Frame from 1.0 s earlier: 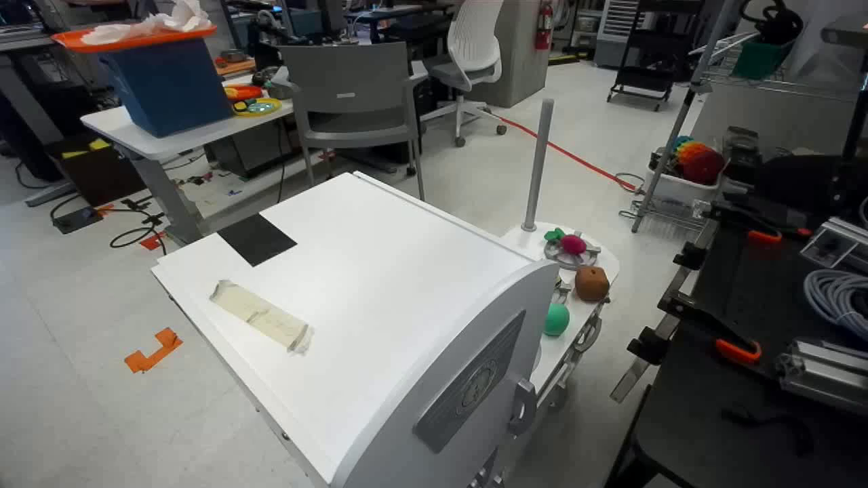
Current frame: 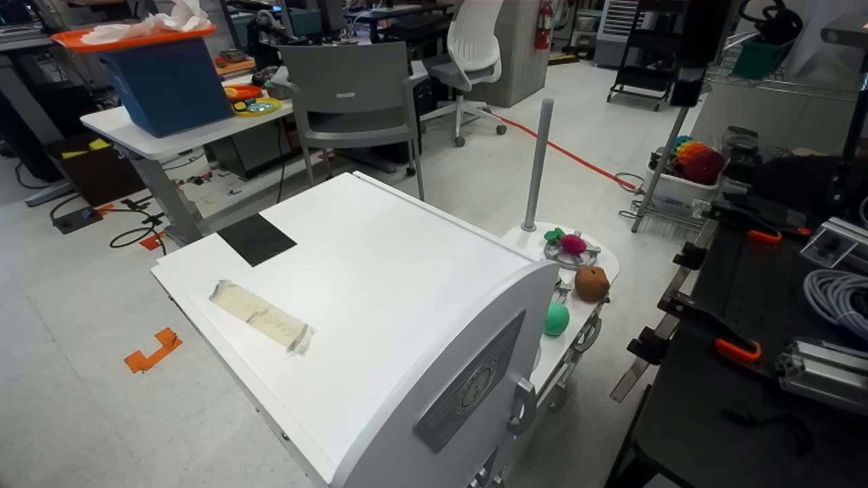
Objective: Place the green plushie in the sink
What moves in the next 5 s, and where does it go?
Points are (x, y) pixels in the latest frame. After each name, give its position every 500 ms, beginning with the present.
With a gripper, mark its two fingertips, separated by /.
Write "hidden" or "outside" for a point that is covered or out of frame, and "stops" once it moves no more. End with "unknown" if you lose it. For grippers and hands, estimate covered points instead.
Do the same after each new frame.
gripper: (696, 64)/(687, 97) (619, 160)/(604, 197) (578, 234)/(562, 268) (563, 281)/(545, 313) (561, 303)/(547, 331) (550, 314)/(544, 326) (520, 322)/(516, 330) (511, 323)/(507, 330) (516, 326)/(511, 333) (520, 319)/(506, 340) (518, 315)/(502, 348)

